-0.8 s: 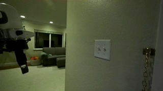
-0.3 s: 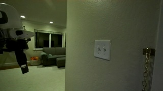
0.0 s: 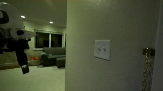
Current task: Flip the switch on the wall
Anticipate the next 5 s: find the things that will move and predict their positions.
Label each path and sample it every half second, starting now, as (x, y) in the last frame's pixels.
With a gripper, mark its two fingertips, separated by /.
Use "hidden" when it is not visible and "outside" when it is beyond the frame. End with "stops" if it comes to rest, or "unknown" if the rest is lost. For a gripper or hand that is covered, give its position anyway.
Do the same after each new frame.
gripper: (27, 72)/(27, 71) (35, 70)/(34, 68) (50, 71)/(45, 69) (58, 72)/(52, 70) (58, 72)/(52, 69) (70, 64)/(64, 62) (82, 59)/(75, 58) (91, 54)/(85, 53) (95, 49)/(92, 49) (99, 47)/(97, 47) (102, 46)/(99, 46)

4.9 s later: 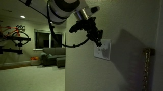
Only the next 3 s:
gripper: (101, 46)/(99, 46) (102, 47)/(101, 47) (103, 47)/(102, 47) (104, 48)/(103, 48) (103, 55)/(102, 55) (93, 64)/(90, 63) (77, 70)/(72, 69)

